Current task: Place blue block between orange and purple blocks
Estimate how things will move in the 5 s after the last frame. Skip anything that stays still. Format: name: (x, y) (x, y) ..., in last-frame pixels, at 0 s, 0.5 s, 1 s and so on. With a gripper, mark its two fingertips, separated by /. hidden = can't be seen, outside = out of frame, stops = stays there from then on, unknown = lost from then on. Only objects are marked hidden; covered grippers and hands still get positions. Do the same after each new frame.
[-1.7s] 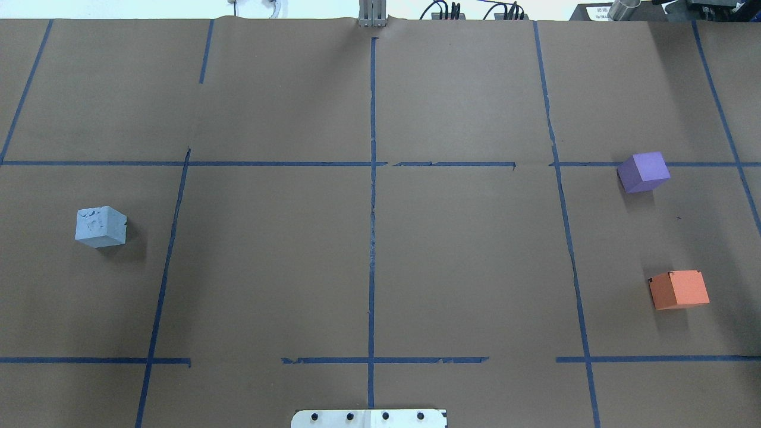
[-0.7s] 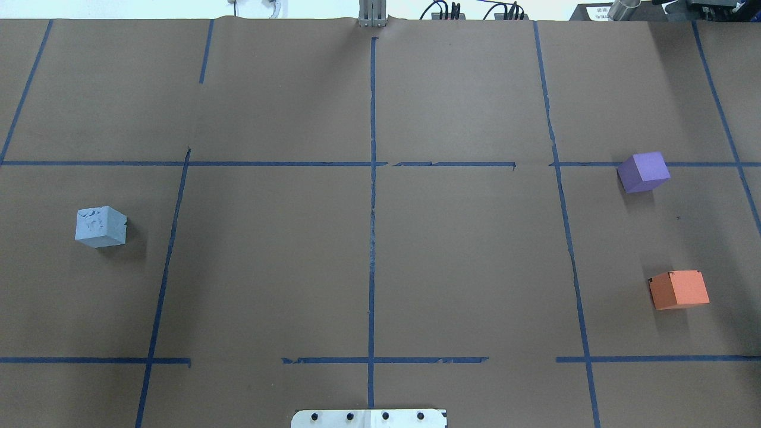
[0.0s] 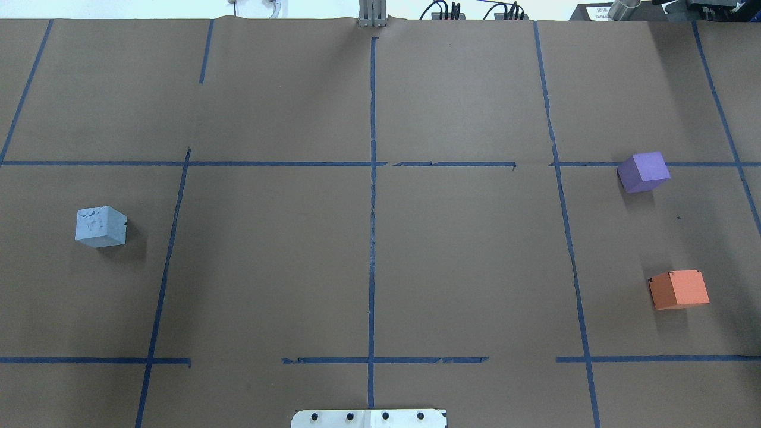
light blue block: (101, 227) (101, 227) (101, 227) (101, 227) (102, 227) (104, 227) (184, 224) (276, 221) (369, 218) stops
robot's left gripper: outside outside (1, 213)/(50, 208) (44, 222)/(93, 217) (61, 222)/(108, 218) (81, 229)/(126, 226) (154, 209)/(181, 207) (299, 207)/(327, 206) (355, 219)/(382, 221) (358, 224)/(386, 225) (351, 221)/(390, 224)

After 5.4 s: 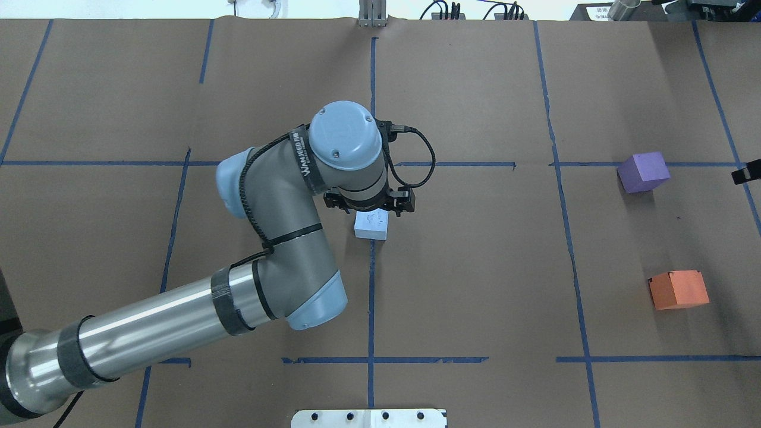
light blue block: (371, 220) (371, 220) (371, 220) (371, 220) (371, 220) (371, 220) (387, 215) (415, 208) (442, 200) (569, 196) (669, 198)
robot's left gripper: (349, 210)/(394, 213) (271, 206)/(321, 208) (178, 207)/(230, 212) (129, 214)/(183, 221) stops
robot's right gripper: (736, 178)/outside (628, 169)/(668, 175) (494, 192)/(538, 203) (390, 209)/(437, 219) (355, 212)/(400, 221) (345, 212)/(390, 217) (351, 216)/(394, 217) (361, 216)/(393, 216) (423, 195)/(451, 197) (553, 178)/(582, 179) (653, 193)/(681, 194)

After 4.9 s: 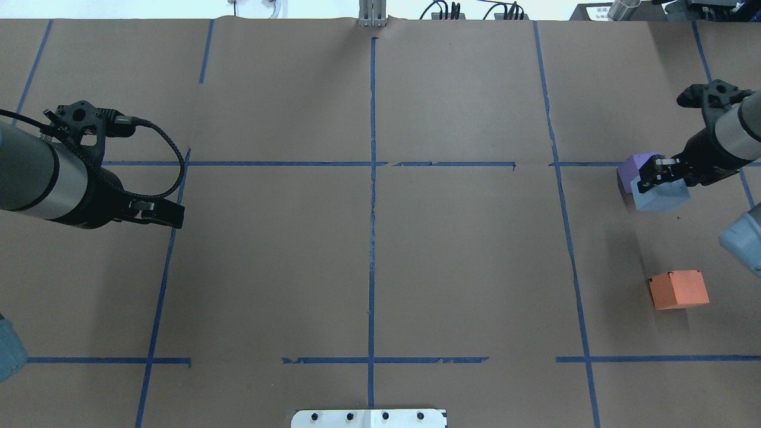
light blue block: (660, 193) (686, 209) (685, 216) (667, 226) (661, 228) stops
robot's left gripper: (124, 215)/(180, 222) (125, 216)/(180, 222) (125, 216)/(180, 222) (125, 216)/(180, 222) (124, 215)/(180, 222) (124, 215)/(180, 222) (111, 220)/(166, 228) (51, 206)/(106, 224) outside/(0, 184) outside outside
robot's right gripper: (636, 187)/(664, 188) (669, 205)/(697, 206) (659, 218)/(686, 218) (648, 225)/(675, 224) (642, 228)/(669, 226) (639, 227)/(672, 225) (651, 206)/(695, 205) (729, 188)/outside outside outside outside

